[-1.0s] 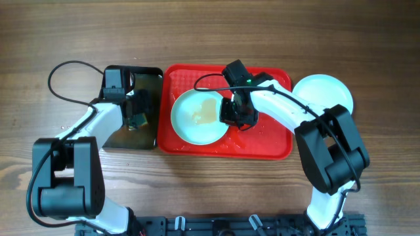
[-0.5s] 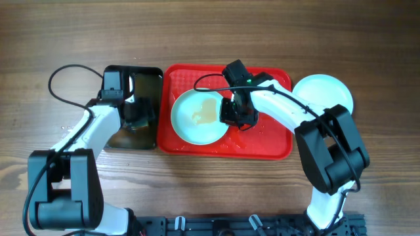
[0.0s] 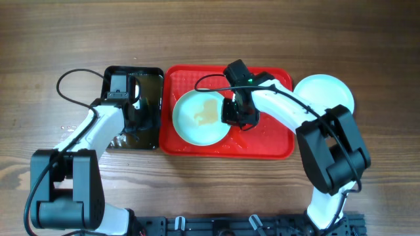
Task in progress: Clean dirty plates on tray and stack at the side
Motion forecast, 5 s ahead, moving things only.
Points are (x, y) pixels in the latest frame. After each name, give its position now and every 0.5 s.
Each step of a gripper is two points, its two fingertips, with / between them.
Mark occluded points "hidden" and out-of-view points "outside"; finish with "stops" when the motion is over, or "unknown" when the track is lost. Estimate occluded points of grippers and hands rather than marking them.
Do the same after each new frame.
pale green stained plate: (201, 117) (228, 95) (259, 85) (293, 83) (317, 87) (324, 101) stops
robot's left gripper: (128, 126)/(157, 121) (128, 127)/(157, 122) (128, 127)/(157, 122) (128, 127)/(157, 122) (128, 127)/(157, 122) (106, 130)/(135, 116) (120, 127)/(155, 124) (108, 128)/(145, 125) stops
robot's right gripper: (230, 123)/(230, 123) (270, 94)/(270, 94) (258, 72)/(258, 72) (276, 75)/(276, 75) (354, 109)/(356, 111) (283, 100)/(304, 105) (275, 111)/(311, 110) (280, 126)/(315, 125) (293, 115)/(331, 108) (312, 115)/(353, 110) (293, 123)/(329, 117)

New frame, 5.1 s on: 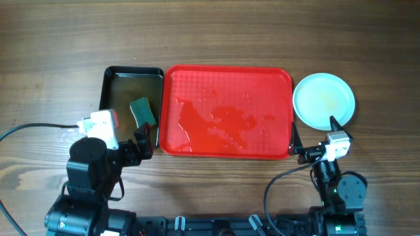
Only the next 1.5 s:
robot's left gripper: (108, 129)/(145, 125) (107, 133)/(144, 129) (104, 123)/(134, 118) (111, 126)/(143, 124)

